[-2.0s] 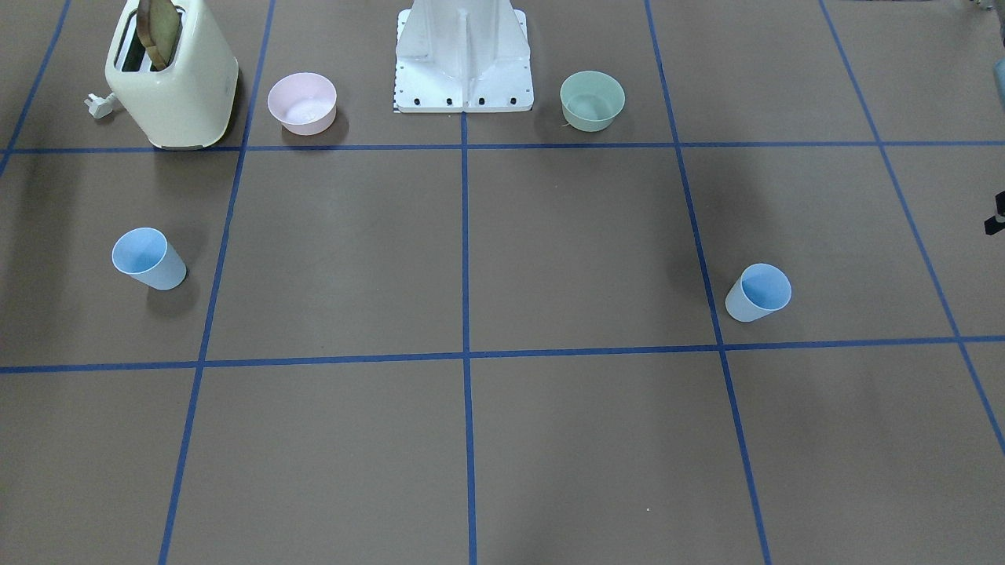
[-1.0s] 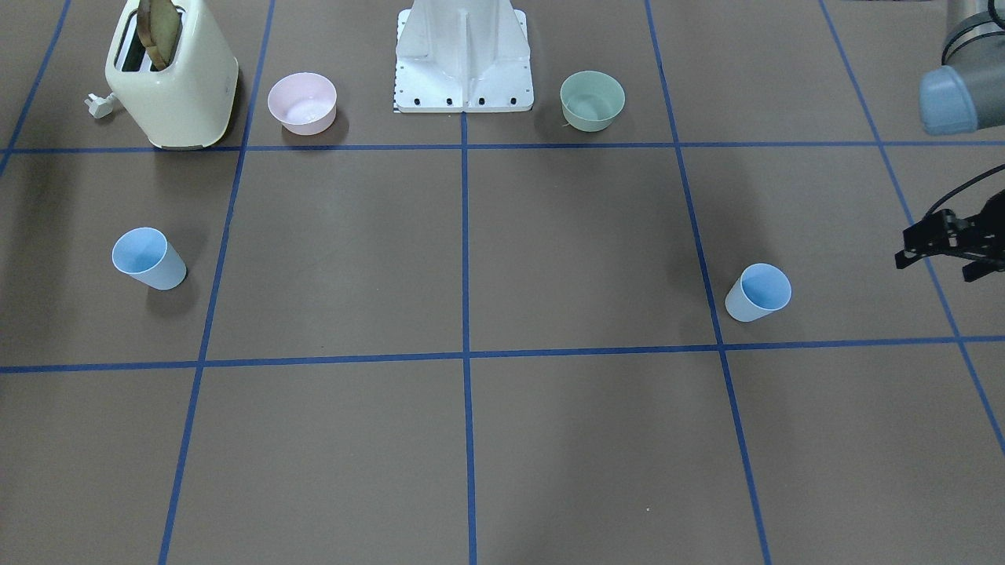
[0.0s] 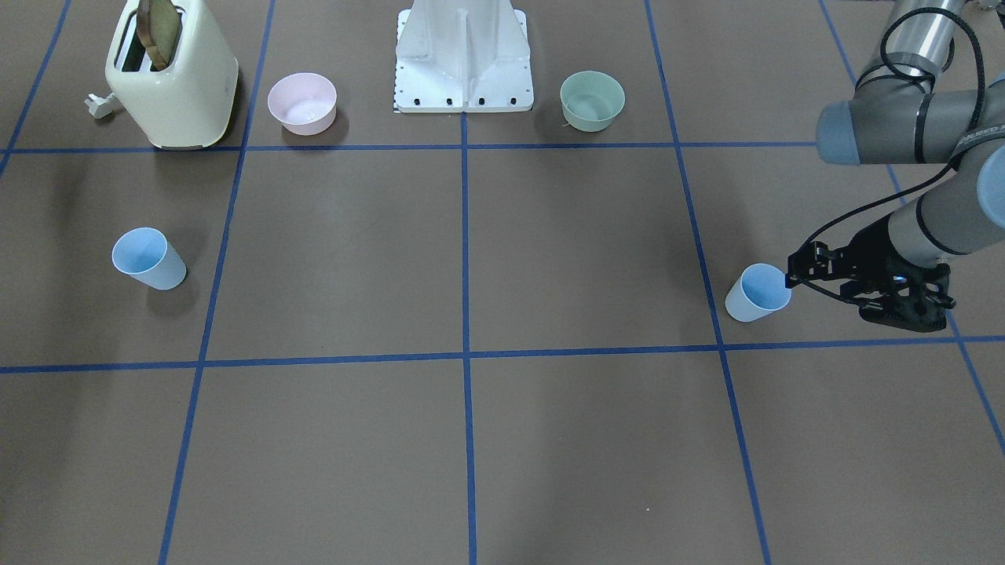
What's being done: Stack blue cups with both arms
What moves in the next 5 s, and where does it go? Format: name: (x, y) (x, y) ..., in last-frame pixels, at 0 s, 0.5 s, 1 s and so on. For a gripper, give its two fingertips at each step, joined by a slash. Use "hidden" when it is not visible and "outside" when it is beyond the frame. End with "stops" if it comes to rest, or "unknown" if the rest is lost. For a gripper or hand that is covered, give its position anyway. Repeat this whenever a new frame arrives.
light blue cup: (758, 292) (758, 292) (756, 292) (755, 292) (706, 284) (623, 270) (540, 257) (503, 253) (484, 254) (476, 255) (471, 256)
robot's left gripper: (839, 294)/(789, 283) (822, 306)/(778, 296) (809, 305)/(772, 296) (785, 299)/(772, 296) (762, 291)/(761, 291) (680, 276)/(679, 276) (563, 249)/(561, 249) (509, 243)/(508, 244) (503, 246)/(502, 246) (498, 245)/(497, 245) (490, 251)/(489, 251)
robot's right gripper: outside (33, 203)/outside (44, 199)/outside (52, 198)/outside (59, 197)/outside (80, 208)/(23, 235) (93, 233)/(38, 257) (99, 244)/(51, 263) (121, 251)/(74, 269) (129, 252)/(82, 270) (134, 251)/(87, 269)

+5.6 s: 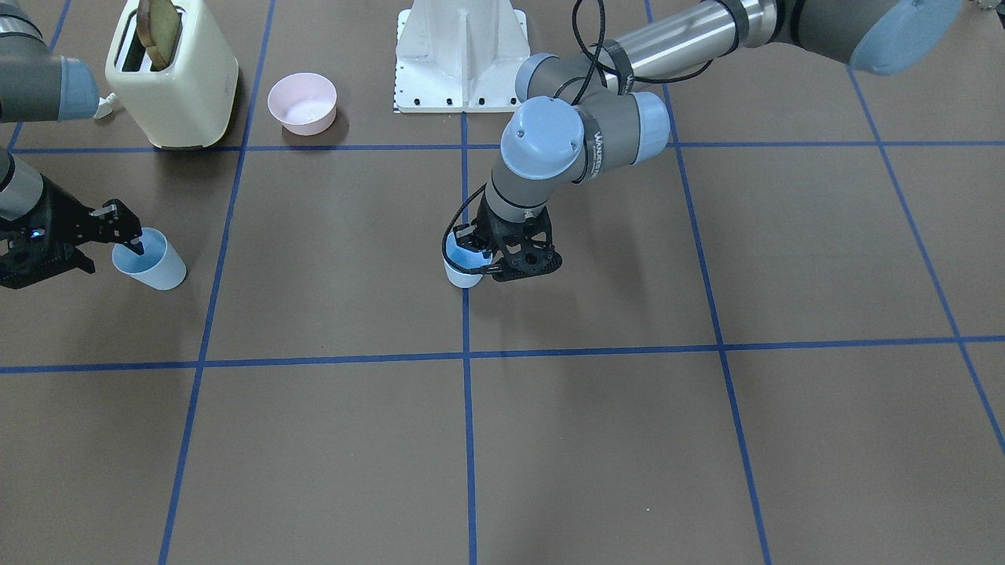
light blue cup: (149, 259) (149, 259) (149, 258) (149, 257) (149, 256) (175, 248) (260, 226) (340, 208) (392, 213) (427, 218) (440, 223)
robot's left gripper: (488, 252)/(487, 253) (485, 253)/(483, 253) (506, 248)/(461, 253) (524, 253)/(472, 259) (567, 262)/(514, 267) (650, 273)/(595, 271) (724, 288)/(668, 278) (790, 301)/(735, 284) (815, 298)/(762, 279) stops
robot's right gripper: (139, 251)/(94, 268) (142, 253)/(99, 269) (136, 257)/(107, 268) (123, 262)/(122, 263) (121, 261)/(119, 261) (140, 253)/(138, 254) (226, 226)/(224, 227) (316, 208)/(314, 208) (377, 215)/(375, 216) (402, 219)/(400, 219) (423, 224)/(421, 224)

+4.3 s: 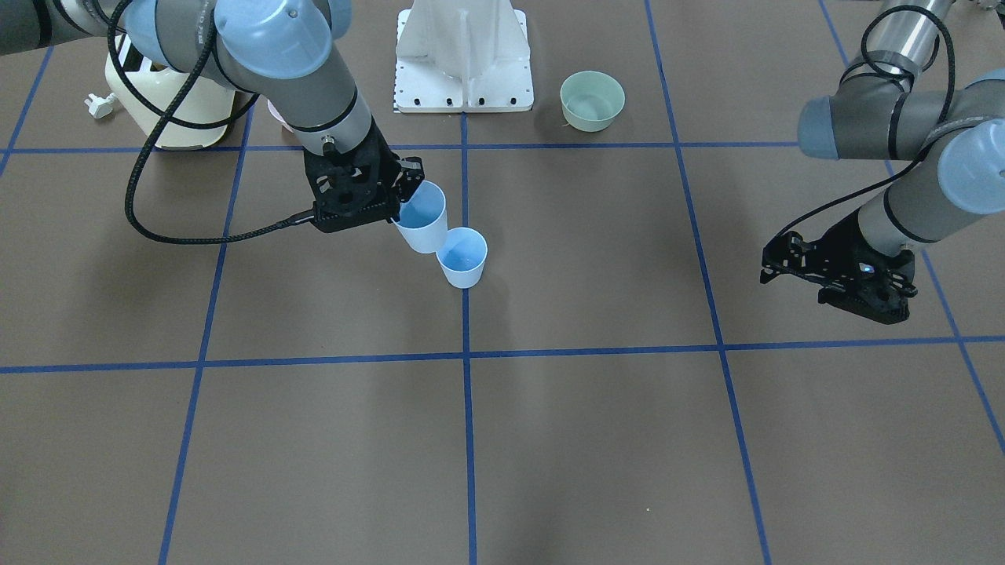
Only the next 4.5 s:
light blue cup: (421, 217) (434, 221) (447, 225) (458, 230) (458, 239) (460, 247) stops
robot's left gripper: (817, 298)/(764, 279) (817, 298)/(764, 279) (817, 298)/(764, 280) (817, 298)/(764, 280) (817, 298)/(764, 280) (817, 299)/(763, 280) (819, 300)/(764, 281) (851, 305)/(793, 287) (924, 308)/(862, 289) outside/(983, 272)
robot's right gripper: (394, 218)/(393, 218) (414, 222)/(413, 222) (428, 227)/(427, 227) (433, 230)/(432, 231) (433, 231)/(431, 231) (450, 229)/(411, 241) (411, 228)/(349, 245) (269, 270)/(199, 276) (90, 295)/(13, 293) outside

